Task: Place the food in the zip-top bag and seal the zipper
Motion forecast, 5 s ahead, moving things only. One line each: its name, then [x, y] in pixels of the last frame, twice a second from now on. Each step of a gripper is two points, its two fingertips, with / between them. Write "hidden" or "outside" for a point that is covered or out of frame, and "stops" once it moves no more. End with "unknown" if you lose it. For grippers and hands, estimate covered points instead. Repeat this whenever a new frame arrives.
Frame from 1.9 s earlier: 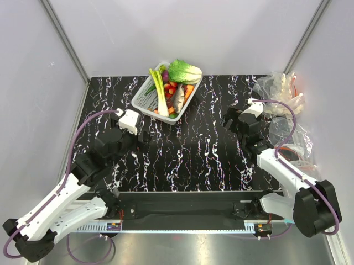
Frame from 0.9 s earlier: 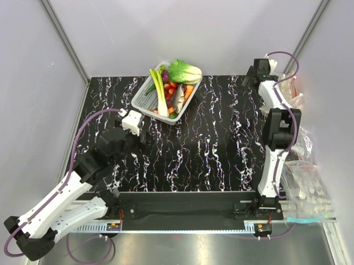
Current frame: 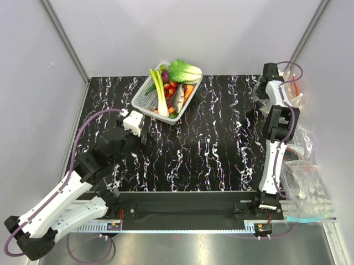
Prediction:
clear zip-top bag with orange zipper: [275, 91] [223, 101] [205, 124] [206, 128] [206, 130] [206, 130] [206, 130] [206, 130] [206, 130] [206, 130] [202, 133]
clear bag with white dots: [285, 89] [234, 96] [213, 99] [215, 98] [216, 97] [216, 96] [229, 85] stops
clear bag with white dots: [284, 104] [246, 116] [247, 125] [253, 132] [256, 135] stops
robot's left gripper: [137, 132]/[156, 141] [139, 133]/[157, 142] [140, 133]/[158, 142] [146, 136]/[163, 145] stops
robot's right gripper: [260, 98]/[260, 98] [219, 104]/[219, 104] [206, 129]/[221, 125] [236, 121]/[251, 128] [231, 103]/[246, 107] [206, 101]/[212, 102] [241, 95]/[250, 99] [231, 92]/[243, 97] [230, 127]/[243, 132] [225, 117]/[233, 119] [225, 124]/[225, 124]

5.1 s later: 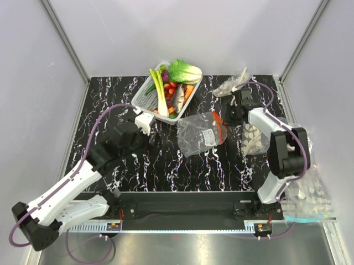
clear zip-top bag with orange zipper: [201, 133] [195, 136] [193, 140] [193, 141] [192, 139] [191, 139] [189, 140] [188, 138] [218, 133] [215, 124] [211, 125]
robot's left gripper: [145, 136]/[163, 145] [166, 134]/[183, 138] [185, 128]/[200, 131] [190, 122]/[201, 123] [193, 115]/[202, 115] [195, 116]/[198, 116] [194, 114]/[194, 114] [194, 114]/[194, 114] [212, 116]/[213, 116] [205, 128]/[216, 131] [206, 121]/[209, 121]
robot's right gripper: [224, 124]/[224, 124] [215, 127]/[215, 127] [212, 129]/[212, 129] [210, 128]/[210, 128] [210, 128]/[210, 128] [209, 128]/[209, 128] [207, 132]/[212, 131] [208, 130]/[208, 130] [232, 117]/[232, 117] [227, 121]/[227, 121] [221, 122]/[221, 122]

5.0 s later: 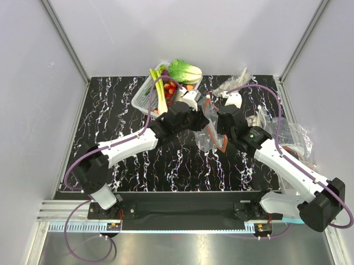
clear zip-top bag with orange zipper: [211, 125] [212, 119] [230, 125] [223, 136] [210, 138] [206, 141] [207, 141] [207, 141] [206, 139] stops
robot's left gripper: [206, 121]/[209, 121] [199, 123]/[199, 123] [226, 127]/[226, 127] [213, 146]/[213, 146] [191, 149]/[191, 149] [190, 141]/[190, 141] [190, 139]/[190, 139] [190, 138]/[190, 138] [192, 130]/[192, 130] [167, 124]/[181, 125] [147, 101]/[163, 99]
robot's right gripper: [221, 122]/[221, 122] [238, 120]/[238, 120] [252, 108]/[252, 108] [238, 124]/[238, 124] [230, 130]/[230, 130] [216, 133]/[220, 132] [210, 131]/[215, 130] [211, 130]/[217, 128] [210, 129]/[210, 129] [207, 128]/[207, 128] [208, 127]/[208, 127]

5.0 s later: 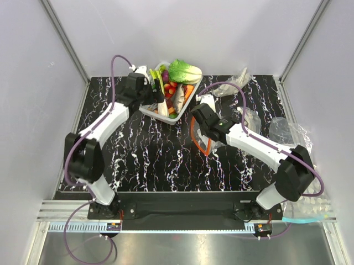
clear zip-top bag with orange zipper: [206, 136] [207, 133] [208, 131] [207, 128] [206, 127] [203, 129] [201, 132] [208, 138] [205, 139] [200, 140] [203, 145]
celery stalk: [160, 92] [160, 93] [156, 92] [155, 92] [159, 105] [177, 105] [190, 112] [195, 117] [195, 113] [195, 114] [199, 122]
robot's left gripper: [147, 99]/[164, 97] [158, 100]/[164, 99] [155, 96]/[157, 96] [157, 100]/[158, 100] [157, 113]/[159, 113] [179, 115]/[180, 115] [191, 122]/[192, 122] [195, 128]/[196, 128] [196, 117]/[197, 118] [196, 125]/[197, 126] [199, 132]/[200, 133]
robot's right gripper: [208, 127]/[208, 127] [208, 124]/[208, 124] [210, 123]/[210, 123] [208, 121]/[208, 121] [207, 121]/[207, 121] [203, 123]/[203, 123] [205, 118]/[205, 118] [204, 121]/[204, 121] [202, 122]/[202, 122] [204, 122]/[204, 122] [203, 123]/[208, 124]

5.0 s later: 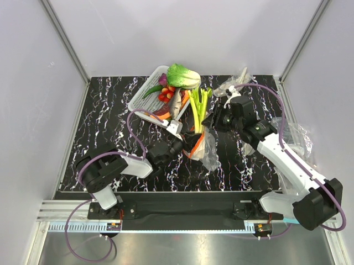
clear zip-top bag with orange zipper: [203, 145] [206, 150] [208, 150] [208, 149] [208, 146] [204, 141] [204, 142] [201, 139] [202, 138] [201, 133] [200, 121]
celery stalk: [199, 123] [205, 126] [211, 128] [212, 126] [212, 125] [209, 124] [203, 130] [201, 130] [201, 130] [200, 126] [200, 116]
robot's left gripper: [199, 132]/[201, 133] [204, 136]/[205, 137] [202, 125]/[212, 135] [191, 118]/[206, 124] [194, 136]/[198, 137] [197, 125]/[197, 125] [197, 127]/[197, 127] [195, 126]/[195, 126] [194, 125]/[194, 125] [193, 125]/[193, 125] [191, 114]/[191, 114]
robot's right gripper: [203, 123]/[209, 124] [199, 126]/[215, 127] [207, 127]/[209, 127] [208, 124]/[211, 124] [208, 124]/[211, 124] [201, 126]/[205, 125] [196, 133]/[211, 129] [207, 131]/[223, 129] [211, 132]/[222, 131] [215, 121]/[215, 121] [211, 111]/[211, 111]

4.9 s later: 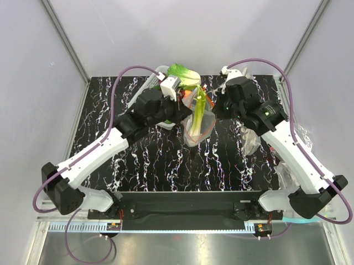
clear zip-top bag with orange zipper: [199, 120] [214, 130] [202, 134] [199, 131] [193, 130] [203, 132] [209, 138] stops
celery stalk: [198, 114] [216, 125] [203, 131] [205, 130] [193, 130] [207, 135] [213, 139] stops
grey toy fish: [175, 104] [175, 104] [175, 104] [175, 104] [175, 104] [175, 104] [175, 104] [175, 104] [175, 104] [175, 104] [171, 93]
robot's left gripper: [192, 111]/[192, 111] [192, 117]/[192, 117] [195, 120]/[195, 120] [191, 122]/[191, 122] [185, 117]/[185, 117] [188, 122]/[188, 122] [193, 123]/[194, 124] [183, 116]/[197, 120] [159, 94]/[177, 96] [168, 106]/[180, 109] [168, 103]/[174, 104]
robot's right gripper: [213, 110]/[213, 110] [210, 107]/[210, 107] [212, 113]/[212, 113] [212, 115]/[212, 115] [205, 121]/[205, 121] [218, 118]/[218, 118] [221, 121]/[221, 121] [224, 120]/[224, 120] [221, 119]/[221, 119] stops

